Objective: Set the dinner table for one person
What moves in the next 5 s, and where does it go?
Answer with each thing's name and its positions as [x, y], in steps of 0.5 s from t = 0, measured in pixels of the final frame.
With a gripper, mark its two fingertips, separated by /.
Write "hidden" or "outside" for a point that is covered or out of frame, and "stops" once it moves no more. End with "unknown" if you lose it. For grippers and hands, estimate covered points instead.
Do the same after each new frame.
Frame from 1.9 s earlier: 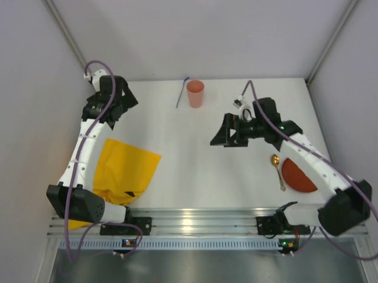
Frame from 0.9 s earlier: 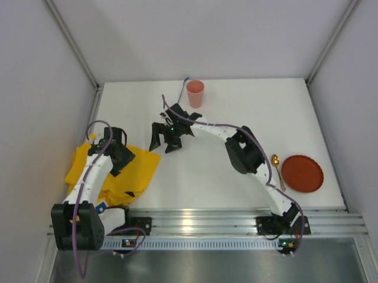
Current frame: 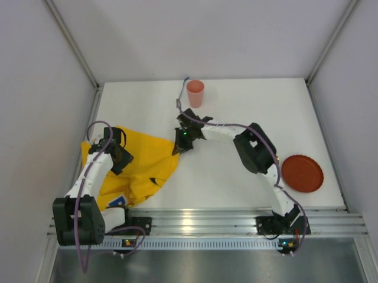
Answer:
yellow cloth placemat: [130, 167] [180, 159] [184, 159] [184, 159] [184, 159] [188, 160] [201, 158] [205, 157] [206, 155] stops
robot's left gripper: [122, 171]/[129, 163] [137, 164]/[148, 156] [138, 130]/[153, 121] [151, 125]/[164, 119] [159, 123]/[160, 123] [159, 124]/[159, 124] [151, 132]/[151, 132] [147, 125]/[147, 125] [141, 106]/[157, 99] [178, 80]/[191, 73] [191, 92]/[192, 92]
robot's right gripper: [174, 154]/[174, 154] [230, 168]/[230, 168] [222, 143]/[242, 146] [200, 121]/[217, 124] [193, 122]/[206, 125] [203, 130]/[203, 130] [241, 127]/[241, 127] [256, 131]/[256, 131] [253, 125]/[267, 129] [254, 118]/[274, 124] [255, 131]/[276, 137]

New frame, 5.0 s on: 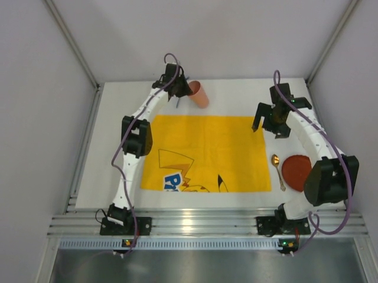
pink cup: [198, 94] [218, 96] [226, 125] [243, 118] [247, 119] [246, 122] stops
blue fork: [182, 92] [182, 92] [182, 92] [182, 92] [182, 92] [182, 92] [182, 92] [182, 92] [181, 92] [176, 90] [172, 108]
robot's left gripper: [191, 93]/[192, 92] [211, 92]/[213, 92] [219, 108]/[231, 111] [185, 114]/[208, 117] [161, 125]/[186, 126] [155, 117]/[178, 116] [164, 92]/[183, 91] [170, 95]/[185, 94] [174, 101]/[179, 101] [175, 101]/[175, 101] [167, 115]/[167, 115]
robot's right gripper: [255, 130]/[275, 136] [219, 84]/[238, 86] [234, 120]/[235, 120] [250, 107]/[251, 108] [254, 121]/[256, 122] [245, 123]/[261, 127] [245, 105]/[265, 112] [252, 117]/[274, 123] [253, 120]/[276, 126] [254, 121]/[276, 127] [257, 132]/[278, 138]

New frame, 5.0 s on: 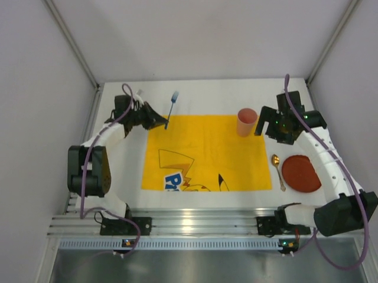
blue fork: [171, 110] [165, 141] [162, 158] stops
gold spoon: [278, 172] [278, 172] [278, 172] [278, 172] [278, 171] [279, 171] [282, 154] [276, 145] [254, 161] [249, 161] [249, 161]
red plate: [302, 173] [302, 173] [302, 173] [303, 173] [303, 174] [290, 189] stops
robot's left gripper: [168, 121]/[168, 121] [162, 155]/[162, 155] [153, 168]/[165, 157] [149, 137]/[162, 127] [151, 139]/[164, 130] [151, 137]/[164, 129] [151, 138]/[164, 129] [152, 134]/[164, 124] [147, 133]/[160, 123] [143, 137]/[157, 127] [146, 142]/[159, 132]
robot's right gripper: [257, 133]/[278, 140] [254, 142]/[275, 148] [256, 152]/[278, 158] [264, 166]/[281, 176] [273, 171]/[290, 180] [276, 171]/[282, 174] [281, 172]/[281, 172] [278, 133]/[279, 133] [254, 159]/[255, 159] [245, 159]/[255, 159] [259, 156]/[275, 159]

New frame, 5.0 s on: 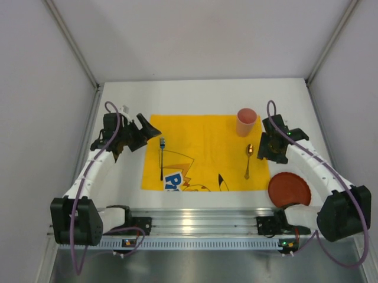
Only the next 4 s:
red plate: [289, 190] [289, 190] [289, 190] [302, 142] [232, 111] [218, 143] [207, 149] stops
robot's left gripper: [147, 142]/[160, 132] [149, 143]/[162, 133] [150, 146]/[163, 136] [150, 142]/[163, 133] [139, 140]/[154, 130] [121, 151]/[139, 140] [120, 156]/[137, 144] [121, 154]/[138, 142] [125, 125]/[142, 114]
robot's right gripper: [263, 158]/[277, 161] [267, 176]/[276, 181] [272, 179]/[273, 180] [287, 127]/[287, 127] [212, 105]/[212, 105] [200, 148]/[200, 148] [187, 157]/[191, 155] [179, 148]/[197, 139] [248, 161]/[266, 160]

